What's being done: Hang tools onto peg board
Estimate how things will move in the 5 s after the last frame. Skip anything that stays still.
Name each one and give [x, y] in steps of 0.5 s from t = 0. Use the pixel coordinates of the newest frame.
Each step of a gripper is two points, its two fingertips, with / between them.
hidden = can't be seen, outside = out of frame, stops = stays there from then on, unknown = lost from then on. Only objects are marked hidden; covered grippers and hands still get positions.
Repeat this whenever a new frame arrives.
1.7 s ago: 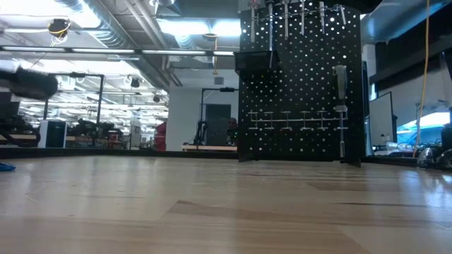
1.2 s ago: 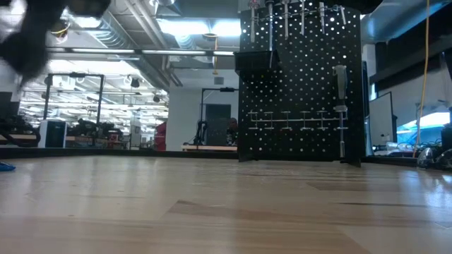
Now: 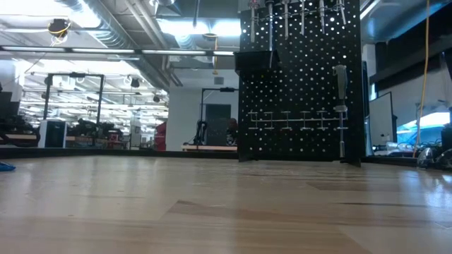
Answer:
black-handled screwdriver: [196, 7] [196, 6] [198, 6] [205, 6] [225, 6] [290, 13] [328, 40] [326, 60] [324, 71] [321, 78] [320, 75]
robot's left gripper: outside outside outside outside outside [177, 30]/[175, 22] [167, 63]/[164, 57] [170, 56]/[167, 50] stops
robot's right gripper: outside outside outside outside outside outside outside [311, 21]/[321, 21] [314, 40]/[323, 40] [312, 44]/[323, 45] [310, 38]/[321, 40]

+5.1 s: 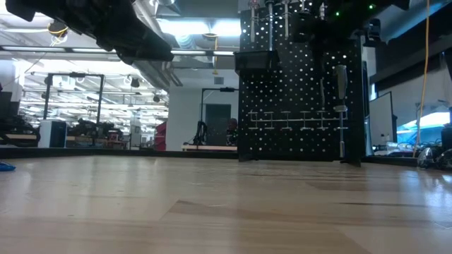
black-handled screwdriver: [320, 73] [318, 73] [316, 78] [315, 88] [316, 100] [319, 107] stops
robot's left gripper: [171, 57]/[168, 51] [171, 57]/[168, 51] [171, 57]/[168, 51] [171, 57]/[168, 51] [171, 57]/[168, 51] [171, 57]/[168, 51] [170, 60]/[167, 53] [151, 75]/[139, 60] outside outside outside
robot's right gripper: [310, 38]/[320, 39] [312, 51]/[323, 51] [306, 42]/[317, 42] [303, 57]/[314, 57] [302, 66]/[312, 65] [298, 68]/[315, 66] [287, 36]/[305, 36] outside/[295, 14] [263, 49]/[277, 52] [260, 44]/[274, 47] [260, 44]/[274, 47]

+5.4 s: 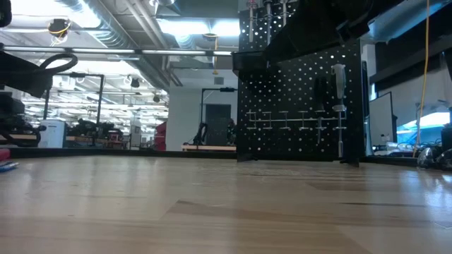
blue T-handle hex key: [6, 167] [24, 107] [41, 47] [71, 82] [120, 69] [178, 138] [179, 167] stops
red T-handle hex key: [3, 155] [18, 94] [34, 34] [83, 73] [138, 54] [189, 123] [191, 160] [192, 160] [193, 160] [200, 124] hidden
red T-handle hex key: hidden hidden [11, 157] [85, 164] [88, 164] [90, 165] [94, 164] stops
robot's left gripper: outside outside [28, 57]/[28, 57] [76, 78]/[76, 78] [131, 62]/[131, 62] [180, 130]/[180, 130] [181, 165]/[180, 166] [189, 161]/[187, 163] [189, 160]/[189, 160] [194, 139]/[194, 139] [219, 35]/[219, 35]
robot's right gripper: [261, 45]/[274, 47] [262, 45]/[274, 47] [259, 40]/[273, 46] [259, 37]/[273, 42] [262, 20]/[280, 31] [269, 48]/[285, 54] [263, 72]/[279, 75] [263, 75]/[279, 77] [264, 75]/[279, 77] [265, 73]/[280, 75] [273, 7]/[288, 21]

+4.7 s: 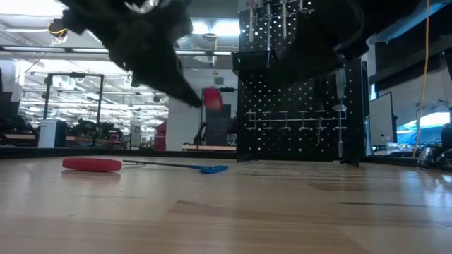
red T-handle hex key: [205, 99] hidden hidden hidden hidden hidden hidden [287, 27] [292, 43] [300, 69] [302, 83]
robot's left gripper: [198, 107]/[198, 107] outside outside outside outside outside outside [181, 40]/[181, 38] [170, 73]/[169, 71] stops
robot's right gripper: [266, 72]/[280, 74] outside outside outside outside outside outside outside [298, 12]/[303, 13] [300, 40]/[304, 40] [298, 53]/[303, 53]

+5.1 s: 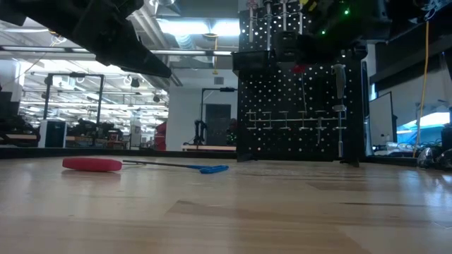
red T-handle hex key: [302, 85] [298, 76] [297, 83] [298, 92] [299, 102] [303, 118] [304, 122] stops
robot's left gripper: [169, 74]/[168, 72] [169, 74]/[168, 72] [169, 74]/[168, 72] [169, 74]/[168, 72] [169, 74]/[168, 72] [169, 74]/[168, 72] [169, 74]/[168, 73] [173, 86]/[170, 82] [193, 153]/[188, 156] [192, 170]/[187, 171] [185, 181]/[184, 181]
robot's right gripper: [299, 53]/[304, 53] [293, 46]/[298, 45] [294, 54]/[299, 53] [297, 62]/[302, 62] [298, 73]/[302, 73] [291, 75]/[303, 75] [281, 49]/[295, 52] [278, 7]/[282, 26] [282, 32]/[289, 45] stops

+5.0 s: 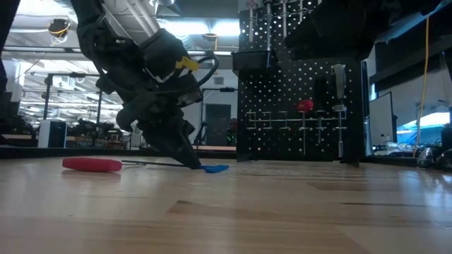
blue T-handle hex key: [182, 166] [186, 142] [182, 71] [179, 7] [178, 9] [177, 8] [177, 4] hidden [270, 14] [291, 36] [293, 48]
robot's left gripper: [185, 181]/[184, 181] [195, 143]/[195, 143] [216, 9]/[216, 9] outside outside outside outside outside outside [175, 58]/[175, 55] [170, 72]/[171, 70]
robot's right gripper: [282, 32]/[289, 45] [282, 31]/[288, 45] [271, 2]/[279, 23] outside outside outside outside outside outside outside [289, 24]/[291, 24]

